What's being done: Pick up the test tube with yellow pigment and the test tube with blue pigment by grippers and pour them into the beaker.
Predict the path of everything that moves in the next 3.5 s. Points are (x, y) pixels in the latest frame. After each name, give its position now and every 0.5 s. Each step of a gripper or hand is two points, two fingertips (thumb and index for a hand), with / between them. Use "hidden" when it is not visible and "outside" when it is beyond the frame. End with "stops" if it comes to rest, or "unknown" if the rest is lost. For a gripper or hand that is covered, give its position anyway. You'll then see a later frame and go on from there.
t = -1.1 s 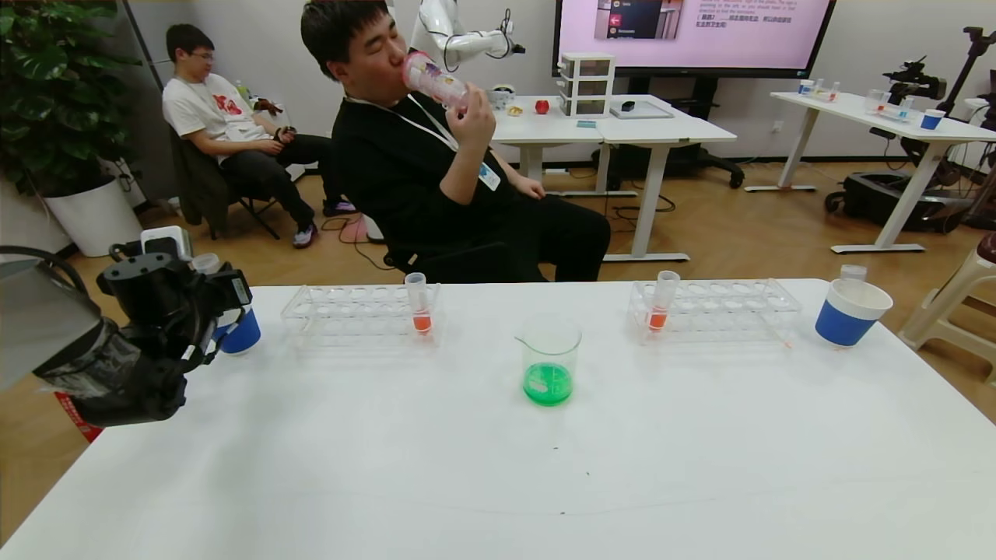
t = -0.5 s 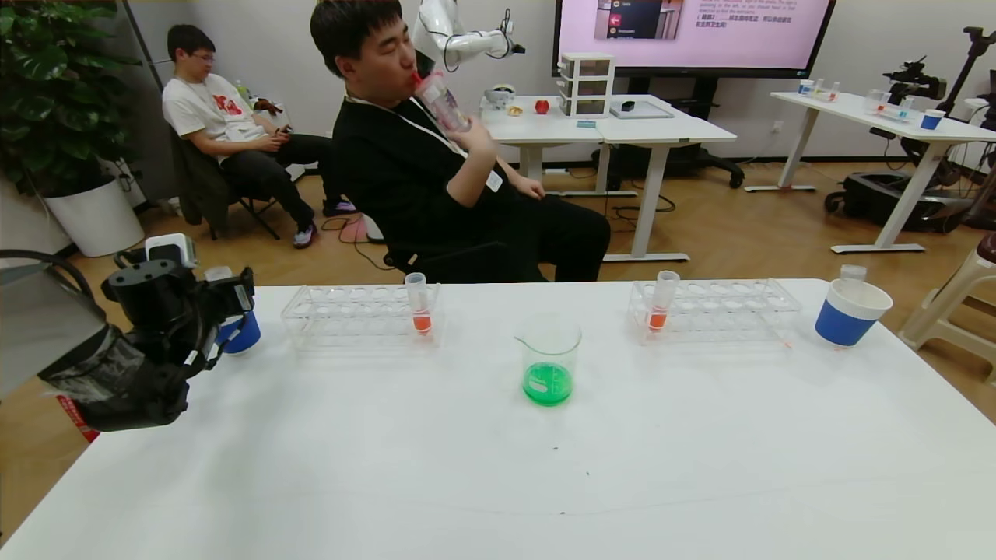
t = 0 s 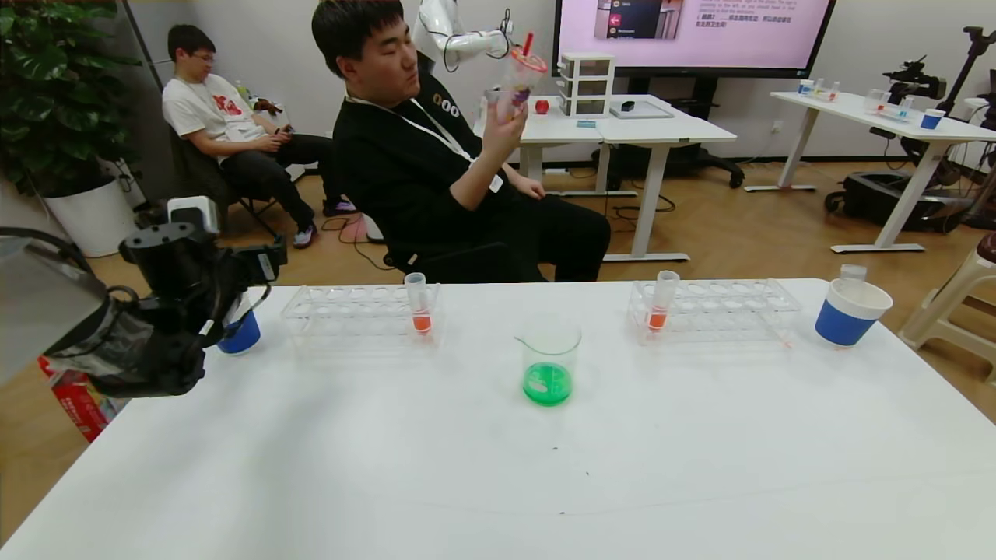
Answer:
clear drink cup with pink lid and red straw: (518, 86) (507, 81) (522, 82) (507, 86) (484, 93) (460, 97) stops
left black gripper: (235, 249)/(282, 243) (309, 195)/(359, 189) (251, 134)/(302, 124) outside outside outside outside outside
hand of man in black on the left: (492, 100)/(521, 103) (483, 98)/(513, 98) (493, 106)/(515, 100) (488, 109)/(507, 99) (478, 112)/(498, 98) (466, 111)/(482, 96) (458, 105)/(469, 91) (461, 103)/(476, 90)

